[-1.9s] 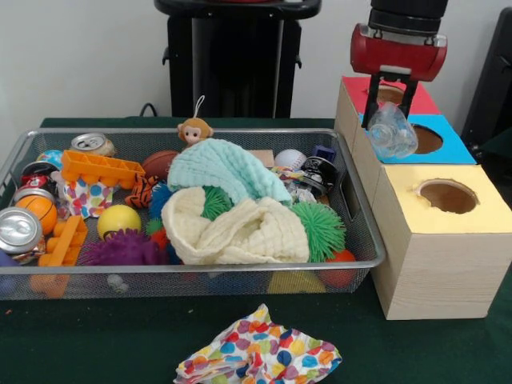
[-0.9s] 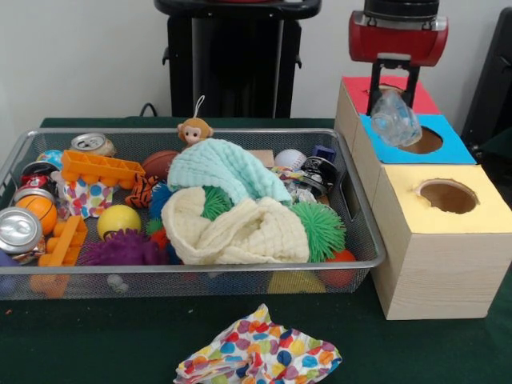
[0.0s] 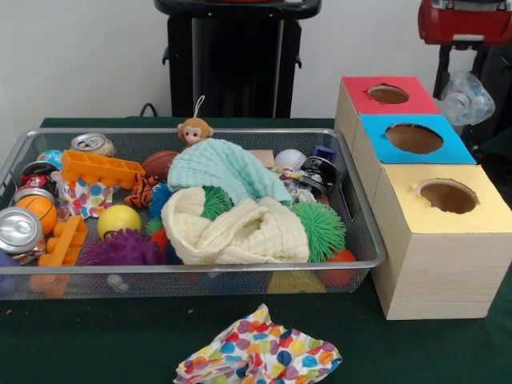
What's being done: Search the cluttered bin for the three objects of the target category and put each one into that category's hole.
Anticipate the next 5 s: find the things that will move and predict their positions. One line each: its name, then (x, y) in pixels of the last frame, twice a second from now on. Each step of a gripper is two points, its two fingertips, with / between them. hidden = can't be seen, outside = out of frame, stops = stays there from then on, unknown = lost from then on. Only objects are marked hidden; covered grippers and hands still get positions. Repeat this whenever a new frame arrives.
crushed clear plastic bottle: (466, 98) (450, 106) (440, 130) (441, 139) (442, 140) (442, 139) (442, 139) (439, 138) (419, 136) (410, 135) (408, 132)
gripper: (458, 99)/(443, 99) (442, 107)/(427, 107) (434, 130)/(419, 130) (433, 141)/(419, 141) (434, 141)/(420, 141) (434, 141)/(420, 141) (433, 141)/(419, 141) (432, 140)/(418, 140) (413, 137)/(399, 136) (403, 137)/(389, 136) (402, 134)/(388, 134)

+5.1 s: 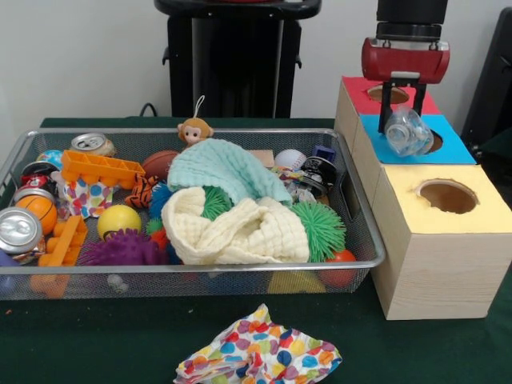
crushed clear plastic bottle: (408, 132) (406, 125) (404, 122) (404, 122) (405, 122) (405, 121) hidden hidden hidden hidden hidden
gripper: (402, 134)/(388, 133) (399, 128)/(386, 127) (398, 126)/(385, 125) (398, 126)/(385, 126) (398, 125)/(385, 125) (398, 125)/(385, 124) (403, 126)/(375, 124) (398, 126)/(370, 124) (396, 128)/(369, 126) (380, 130)/(351, 128) (386, 125)/(357, 123)

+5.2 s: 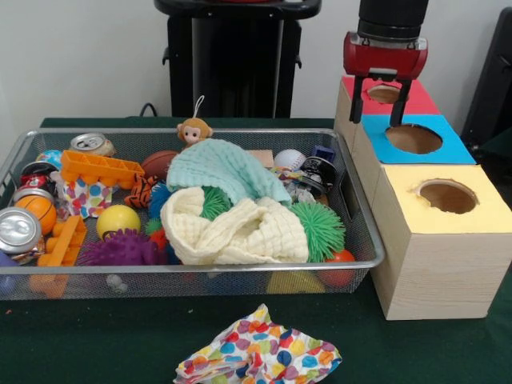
gripper: (387, 125)/(358, 122) (385, 114)/(355, 111) (357, 112)/(325, 109) (310, 125)/(278, 121) (254, 135)/(223, 133) (157, 113)/(124, 112) (93, 93)/(58, 95) (110, 149)/(75, 153) (156, 166)/(124, 172) (151, 160)/(121, 164) (127, 156)/(97, 159)

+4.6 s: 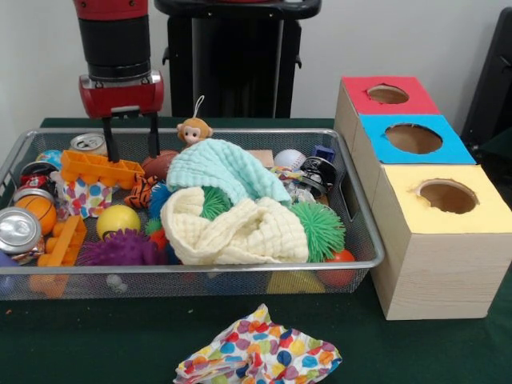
orange toy block: (102, 170) (102, 170) (102, 171) (102, 177) (102, 182) (102, 184) (111, 184) (170, 170) (232, 154) (255, 152) (237, 164)
crushed beige can: (93, 149) (93, 149) (93, 149) (92, 150) (98, 154) (103, 156) (117, 161) (120, 164) stops
mint green cloth: (226, 172) (226, 172) (226, 172) (226, 172) (226, 172) (226, 172) (226, 172) (249, 171) (272, 172) stops
plush monkey: (194, 138) (194, 138) (194, 138) (194, 139) (194, 140) (194, 140) (194, 140) (188, 142) (184, 144) stops
gripper: (148, 158)/(118, 163) (122, 155)/(92, 158) (113, 157)/(84, 160) (108, 176)/(80, 179) (103, 185)/(76, 189) (100, 188)/(80, 191) (104, 188)/(83, 191) (168, 175)/(168, 175) (229, 155)/(229, 155) (250, 151)/(250, 151) (248, 153)/(231, 156)

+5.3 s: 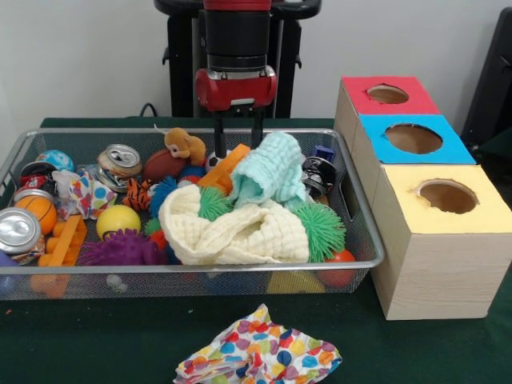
gripper: (251, 153)/(225, 157) (241, 150)/(214, 153) (145, 128)/(114, 127) (102, 120)/(71, 119) (103, 132)/(73, 132) (136, 155)/(110, 158) (135, 164)/(109, 168) (132, 173)/(105, 177) (134, 189)/(108, 195) (131, 199)/(104, 205) (128, 200)/(102, 206)

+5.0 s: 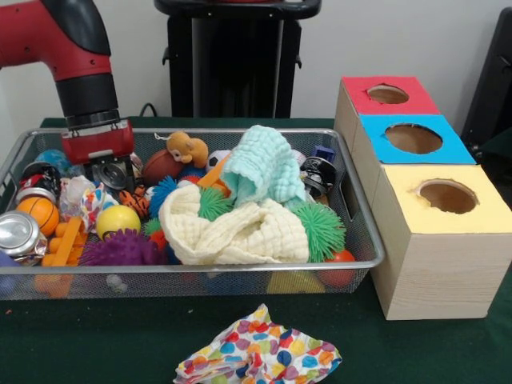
crushed beige can: (117, 171) (119, 169) (120, 168) (120, 167) (119, 167) (124, 164) (129, 158) (134, 157) (130, 162) stops
plush monkey: (187, 150) (187, 150) (187, 150) (187, 150) (187, 150) (188, 150) (188, 151) (186, 157) (174, 165) stops
crumpled polka-dot paper: (88, 203) (86, 203) (72, 200) (80, 197) (82, 197) (87, 195) stops
gripper: (128, 200)/(102, 206) (124, 197)/(97, 202) (100, 182)/(72, 185) (85, 174)/(56, 175) (82, 169)/(55, 171) (92, 167)/(66, 168) (98, 172)/(73, 173) (109, 179)/(84, 180) (103, 175)/(77, 175) (101, 175)/(75, 175) (93, 175)/(67, 174)

